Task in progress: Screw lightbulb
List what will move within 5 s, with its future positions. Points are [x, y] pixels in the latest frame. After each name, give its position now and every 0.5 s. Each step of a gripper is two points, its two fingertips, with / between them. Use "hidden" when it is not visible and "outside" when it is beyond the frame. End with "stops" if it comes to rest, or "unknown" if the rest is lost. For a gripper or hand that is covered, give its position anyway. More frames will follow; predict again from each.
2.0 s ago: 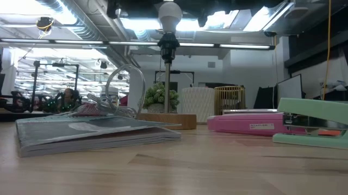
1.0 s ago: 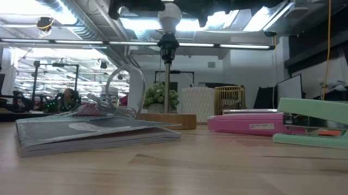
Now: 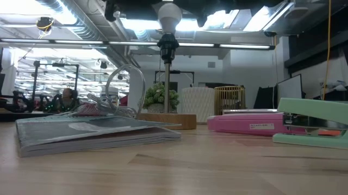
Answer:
robot's left gripper: [156, 19]/[156, 19] outside [167, 8]/[167, 8] [167, 8]/[167, 8] [167, 6]/[167, 6] outside [166, 9]/[166, 9] stops

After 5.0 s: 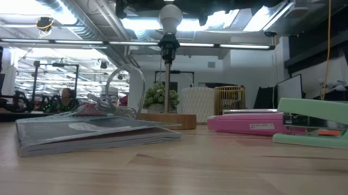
robot's left gripper: [166, 10]/[166, 9] outside outside [165, 12]/[166, 12] [162, 15]/[163, 14] [157, 20]/[157, 20] [157, 18]/[157, 17] outside [168, 4]/[168, 4] stops

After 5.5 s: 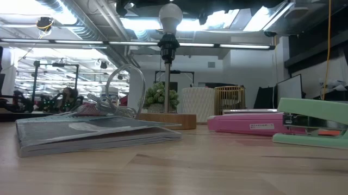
robot's left gripper: [168, 4]/[168, 4] [168, 4]/[168, 4] outside outside [159, 6]/[159, 6] [162, 1]/[162, 1] [167, 9]/[167, 9] [157, 14]/[158, 14] [155, 6]/[155, 6] [169, 4]/[169, 4] [160, 12]/[160, 12]

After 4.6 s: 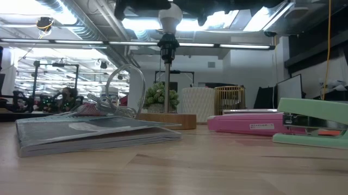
robot's left gripper: [169, 7]/[170, 7] [158, 12]/[158, 12] [156, 7]/[156, 7] outside [167, 12]/[167, 12] [158, 16]/[158, 16] [156, 7]/[156, 7] outside [165, 13]/[166, 13] [160, 17]/[160, 17] [159, 21]/[159, 21]

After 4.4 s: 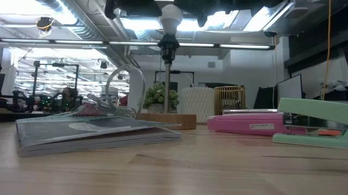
robot's right gripper: [174, 4]/[174, 6] [175, 9]/[175, 11] [175, 7]/[175, 10] [176, 3]/[176, 6] outside [178, 11]/[178, 12] [176, 13]/[176, 14] [177, 13]/[177, 15] [178, 11]/[177, 13] [181, 5]/[181, 7] [183, 7]/[183, 8]

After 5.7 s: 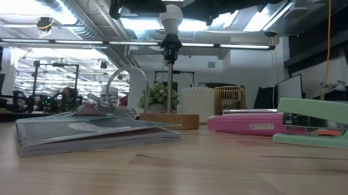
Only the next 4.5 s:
robot's left gripper: [165, 10]/[165, 10] [162, 13]/[162, 13] [158, 16]/[158, 16] [157, 15]/[158, 15] [158, 2]/[158, 2] [167, 9]/[167, 9] [167, 11]/[167, 10] [165, 12]/[165, 12] [165, 12]/[165, 11] [164, 4]/[164, 4]
robot's right gripper: [179, 14]/[179, 15] [180, 13]/[180, 15] [181, 9]/[180, 11] [181, 8]/[181, 10] [185, 4]/[185, 5] [181, 12]/[181, 13] [181, 13]/[181, 14] [182, 12]/[182, 14] [183, 11]/[183, 12] [185, 7]/[185, 9]

